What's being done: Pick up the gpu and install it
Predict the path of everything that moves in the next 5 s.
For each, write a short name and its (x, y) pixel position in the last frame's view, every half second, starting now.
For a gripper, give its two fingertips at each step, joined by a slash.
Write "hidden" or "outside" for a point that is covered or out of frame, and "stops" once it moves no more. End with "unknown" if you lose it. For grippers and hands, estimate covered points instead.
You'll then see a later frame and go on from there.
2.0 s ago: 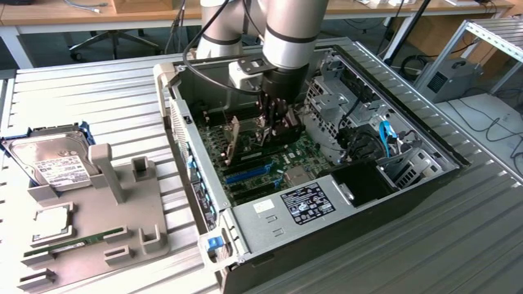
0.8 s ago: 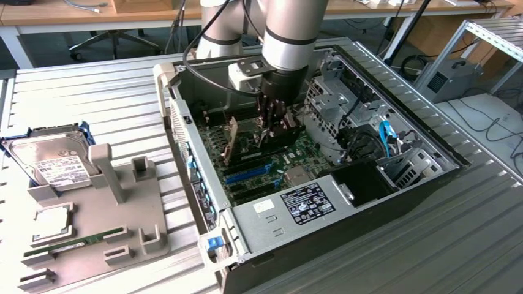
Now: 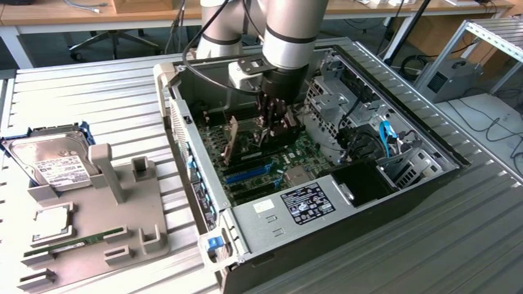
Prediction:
black graphics card: (264, 140) (264, 138) (265, 137) (265, 135) (265, 133) (266, 133) (266, 132) (267, 132) stops
gripper: (267, 132)/(271, 138) (268, 131)/(271, 136) (268, 129)/(272, 135) (269, 127)/(272, 132) (269, 125)/(273, 131) (269, 125)/(273, 130) (269, 124)/(273, 130) (270, 124)/(273, 129) (270, 123)/(274, 129) (274, 123)/(278, 128) (275, 122)/(279, 128)

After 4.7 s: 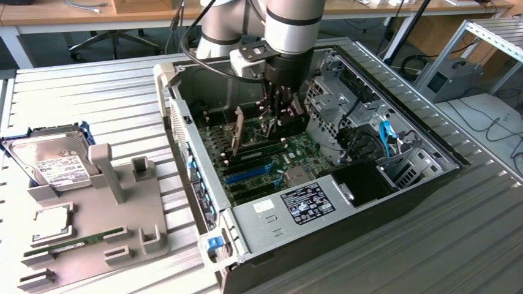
black graphics card: (270, 131) (271, 131) (269, 134) (264, 137) (258, 146) (254, 151) (250, 155) (248, 158) (247, 159) stops
gripper: (275, 122)/(279, 128) (276, 122)/(279, 128) (274, 125)/(277, 130) (267, 129)/(271, 134) (262, 138)/(266, 144) (257, 142)/(260, 148) (251, 146)/(255, 152) (251, 150)/(254, 157) (249, 153)/(252, 160) (248, 157)/(251, 163) (248, 157)/(251, 164)

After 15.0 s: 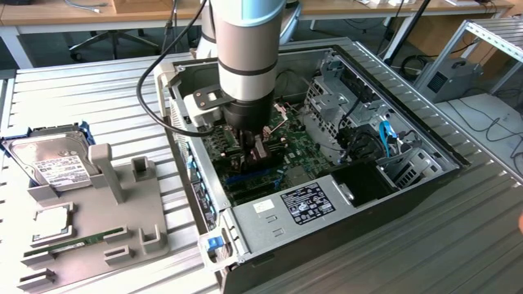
gripper: (246, 157)/(249, 164) (246, 158)/(249, 164) (246, 159)/(249, 165) (246, 160)/(249, 166) (245, 160)/(249, 167) (245, 160)/(249, 167) (244, 158)/(250, 169) (244, 156)/(251, 170) (244, 148)/(251, 163) (245, 144)/(252, 158) (250, 147)/(254, 153)

